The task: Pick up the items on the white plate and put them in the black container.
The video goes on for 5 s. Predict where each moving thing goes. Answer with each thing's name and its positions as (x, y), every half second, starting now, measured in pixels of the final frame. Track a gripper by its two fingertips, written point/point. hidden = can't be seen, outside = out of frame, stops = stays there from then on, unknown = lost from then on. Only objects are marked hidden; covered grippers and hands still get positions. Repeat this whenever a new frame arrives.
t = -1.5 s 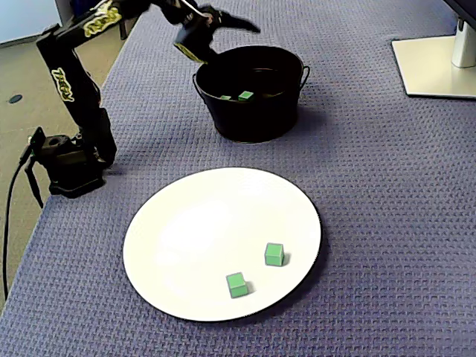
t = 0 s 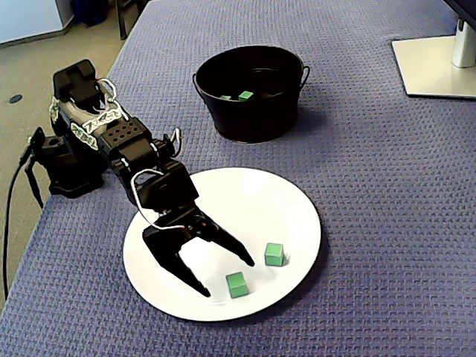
green cube: (237, 285) (237, 285) (236, 285) (227, 287) (209, 153) (205, 24) (246, 54) (243, 77) (241, 99) (240, 103) (240, 103)
gripper: (212, 300)/(243, 286) (221, 306)/(247, 292) (221, 304)/(238, 295) (221, 303)/(228, 299) (216, 296)/(219, 294) outside (240, 83)/(241, 81) (228, 89)/(243, 72) (243, 148)/(270, 121) (267, 203)/(289, 182) (271, 238)/(292, 215)

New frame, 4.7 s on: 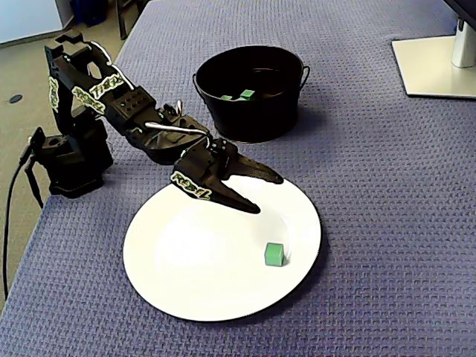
green cube: (274, 254) (274, 254) (274, 254) (272, 257) (270, 261) (275, 204) (240, 57) (230, 74) hidden hidden hidden
gripper: (264, 211)/(286, 189) (268, 255)/(289, 232) (276, 266)/(293, 246) (273, 272)/(281, 264) (273, 269)/(275, 267) (276, 222)/(279, 219) (242, 34)/(243, 31) (230, 86)/(232, 84) (224, 101)/(239, 92) (190, 55)/(203, 31) (162, 138)/(168, 127)

